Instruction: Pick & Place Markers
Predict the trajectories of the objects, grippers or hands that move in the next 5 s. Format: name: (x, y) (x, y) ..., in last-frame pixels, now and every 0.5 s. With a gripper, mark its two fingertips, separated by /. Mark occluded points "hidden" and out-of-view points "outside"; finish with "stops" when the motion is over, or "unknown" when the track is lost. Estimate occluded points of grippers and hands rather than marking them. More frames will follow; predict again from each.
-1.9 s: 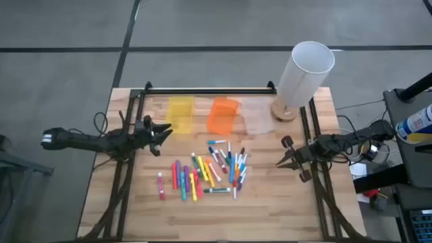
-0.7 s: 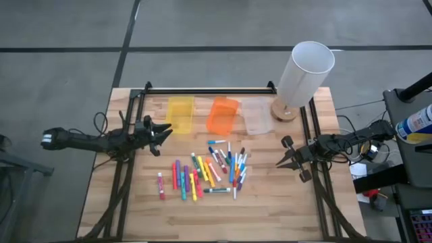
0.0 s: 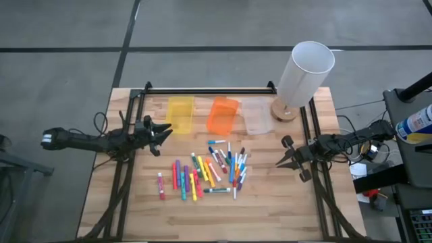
robot's left gripper: (173, 128)/(174, 132) (173, 128)/(174, 132) (174, 130)/(174, 134) (176, 132)/(177, 135) (175, 130)/(174, 134) (175, 130)/(175, 134) (175, 130)/(175, 134) (173, 128)/(173, 131) (156, 116)/(155, 120) (153, 112)/(152, 117) (158, 116)/(157, 121)
robot's right gripper: (276, 167)/(275, 166) (276, 168)/(275, 167) (273, 169)/(273, 168) (268, 165)/(268, 163) (251, 165)/(251, 162) (249, 167)/(246, 162) (249, 161)/(246, 157) (248, 160)/(246, 156) (247, 162)/(244, 159) (246, 164)/(245, 163) (244, 156)/(244, 156)

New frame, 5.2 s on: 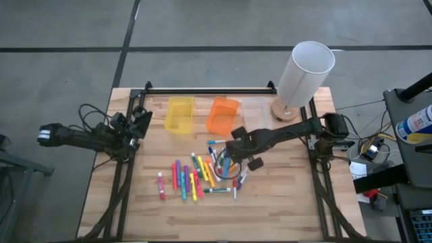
robot's right gripper: (242, 149)/(242, 148) (253, 117)/(253, 116) (254, 108)/(254, 107) (256, 116)/(257, 115) (259, 118)/(259, 117) (258, 120)/(259, 118) (258, 120)/(260, 116) (256, 119)/(257, 116) (248, 130)/(249, 127) (244, 147)/(244, 145) (241, 165)/(240, 162)

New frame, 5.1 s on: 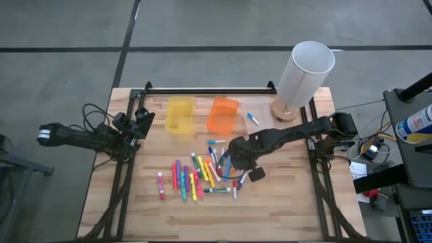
robot's right gripper: (241, 168)/(239, 165) (245, 174)/(241, 168) (246, 174)/(244, 170) (246, 174)/(243, 170) (246, 173)/(244, 170) (244, 173)/(243, 170) (245, 173)/(243, 171) (247, 174)/(246, 172) (245, 172)/(245, 172) (243, 152)/(243, 152) (250, 126)/(250, 125)

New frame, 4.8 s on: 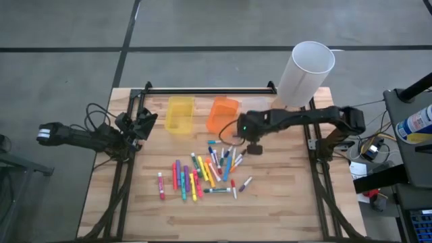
robot's right gripper: (246, 136)/(246, 136) (259, 118)/(259, 117) (261, 120)/(261, 119) (261, 121)/(261, 121) (261, 122)/(261, 121) (259, 123)/(261, 118) (257, 123)/(259, 118) (248, 130)/(249, 125) (245, 155)/(243, 150) (245, 176)/(243, 172) (247, 184)/(245, 181)

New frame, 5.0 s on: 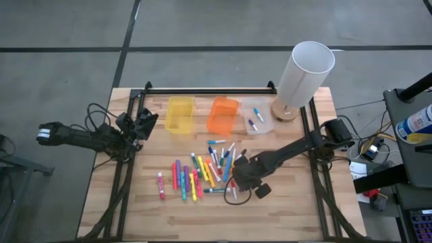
robot's right gripper: (247, 184)/(245, 181) (248, 185)/(246, 182) (246, 183)/(245, 182) (242, 175)/(241, 174) (242, 155)/(242, 154) (248, 135)/(247, 134) (255, 112)/(255, 111) (253, 113)/(254, 112) (257, 117)/(258, 116) (254, 117)/(258, 114) (247, 133)/(249, 129)

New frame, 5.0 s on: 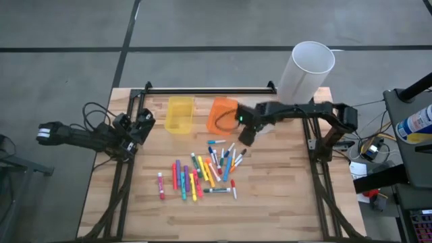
robot's right gripper: (247, 133)/(249, 129) (229, 166)/(231, 163) (220, 185)/(222, 181) (224, 190)/(225, 187) (232, 189)/(235, 185) (231, 192)/(234, 189) (232, 192)/(235, 188) (233, 191)/(236, 188) (233, 193)/(237, 190) (237, 190)/(237, 189) (242, 178)/(242, 178)

